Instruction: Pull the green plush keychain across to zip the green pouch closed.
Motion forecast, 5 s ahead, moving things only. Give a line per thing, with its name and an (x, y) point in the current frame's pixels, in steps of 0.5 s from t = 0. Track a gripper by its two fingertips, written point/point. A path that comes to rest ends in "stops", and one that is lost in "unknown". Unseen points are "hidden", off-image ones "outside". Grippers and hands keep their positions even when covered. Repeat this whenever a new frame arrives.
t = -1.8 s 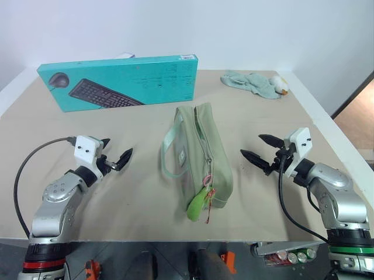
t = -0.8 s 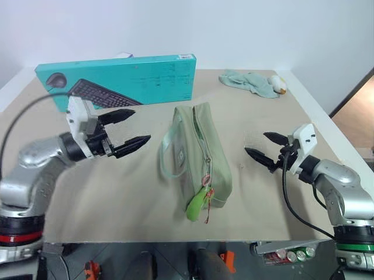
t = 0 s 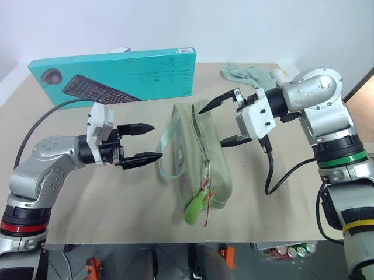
green zippered pouch: (201, 156) (200, 155) (202, 154) (196, 151) (193, 148) (213, 138) (222, 137) (226, 139) (228, 139) (229, 139) (223, 135)
green plush keychain: (195, 207) (195, 205) (197, 202) (190, 196) (183, 178) (185, 158) (192, 155) (197, 160) (197, 161) (198, 161) (183, 144)
left gripper: (155, 128)/(163, 154) (148, 124)/(160, 148) (148, 122)/(159, 145) (148, 121)/(160, 143) (148, 121)/(160, 143) (154, 126)/(164, 149) (159, 128)/(168, 152) (164, 130)/(171, 155) (165, 135)/(172, 160) (167, 139)/(173, 166) (167, 139)/(174, 166)
right gripper: (198, 113)/(214, 145) (196, 129)/(215, 153) (203, 125)/(217, 147) (208, 131)/(215, 139) (212, 125)/(216, 129) (223, 118)/(226, 122) (238, 109)/(236, 127) (257, 99)/(250, 125) (259, 97)/(253, 121) (262, 95)/(257, 117) (261, 105)/(258, 110)

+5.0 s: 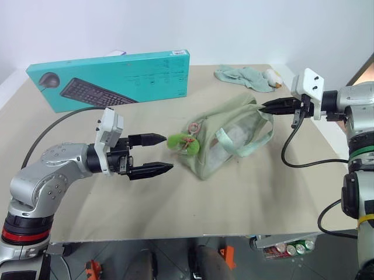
green zippered pouch: (223, 135) (206, 137) (197, 138) (196, 139) (194, 139) (197, 137) (205, 137) (210, 139) stops
green plush keychain: (183, 144) (158, 138) (143, 134) (142, 135) (141, 136) (144, 133) (152, 125) (157, 122) (156, 122) (153, 124) (152, 123)
left gripper: (167, 139)/(174, 166) (162, 132)/(170, 158) (157, 129)/(166, 154) (153, 129)/(163, 153) (151, 127)/(162, 152) (152, 127)/(162, 152) (151, 122)/(162, 147) (148, 117)/(161, 140) (146, 116)/(160, 133) (151, 116)/(162, 132) (154, 117)/(163, 129)
right gripper: (261, 105)/(258, 110) (246, 114)/(243, 119) (242, 121)/(235, 129) (249, 120)/(239, 134) (246, 118)/(239, 129) (245, 119)/(240, 124) (254, 123)/(249, 128) (259, 131)/(254, 135) stops

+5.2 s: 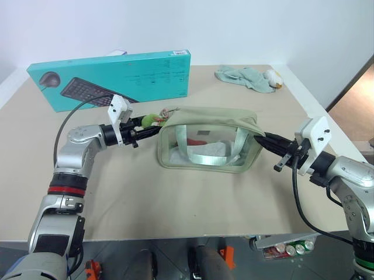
green plush keychain: (153, 122) (157, 117) (175, 97) (209, 95) (218, 99) (205, 104) (205, 103) (205, 103) (205, 104) (206, 105) (210, 110)
left gripper: (154, 117)/(162, 127) (158, 114)/(161, 116) (177, 93)/(179, 95) (213, 91)/(215, 92) (221, 96)/(224, 102) (203, 110)/(206, 131) (181, 119)/(184, 140) (160, 122)/(168, 138) (166, 127)/(170, 131) (168, 131)/(171, 134) (171, 133)/(175, 137)
right gripper: (259, 132)/(254, 136) (259, 132)/(254, 136) (259, 132)/(254, 136) (259, 132)/(254, 136) (259, 132)/(254, 137) (258, 133)/(253, 137) (257, 133)/(252, 137) (256, 132)/(251, 136) (262, 127)/(254, 134) (274, 100)/(255, 119) (224, 81)/(209, 101)

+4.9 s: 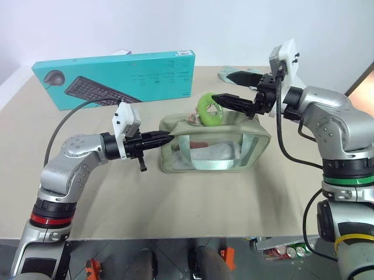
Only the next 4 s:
green plush keychain: (210, 110) (209, 110) (207, 108) (215, 96) (230, 84) (272, 97) (301, 129) (287, 154) (274, 153)
left gripper: (171, 133)/(175, 137) (171, 133)/(175, 136) (173, 133)/(176, 137) (173, 133)/(176, 137) (174, 132)/(177, 136) (174, 131)/(178, 135) (176, 132)/(179, 136) (176, 133)/(180, 137) (174, 131)/(182, 142)
right gripper: (226, 76)/(212, 97) (214, 100)/(201, 117) (209, 99)/(201, 107) (217, 88)/(211, 92) (231, 75)/(226, 79) (273, 88)/(268, 92) (303, 122)/(298, 125) (289, 146)/(284, 150) (283, 148)/(272, 157)

